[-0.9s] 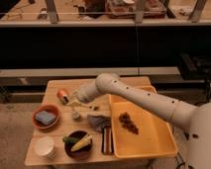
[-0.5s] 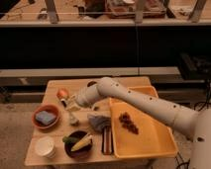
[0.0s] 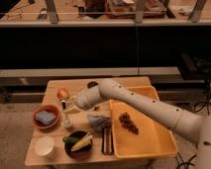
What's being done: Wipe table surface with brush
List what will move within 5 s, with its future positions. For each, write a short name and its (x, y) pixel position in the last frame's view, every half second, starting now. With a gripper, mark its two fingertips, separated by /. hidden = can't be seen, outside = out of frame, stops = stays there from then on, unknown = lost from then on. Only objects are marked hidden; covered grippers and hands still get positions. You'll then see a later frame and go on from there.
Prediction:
white dish brush: (66, 115) (73, 115) (76, 114) (72, 110) (68, 106) (67, 112) (75, 113) (78, 107) (72, 104) (66, 110) (69, 118)
robot's right gripper: (65, 107)/(65, 106) (68, 110)/(68, 109) (79, 105)/(79, 103) (78, 96)/(79, 94) (66, 97)/(66, 96) (64, 105)/(64, 103) (73, 107)/(74, 105) (78, 101)/(78, 100) (70, 96)/(70, 95) (63, 102)/(63, 101) (66, 111)/(66, 109)

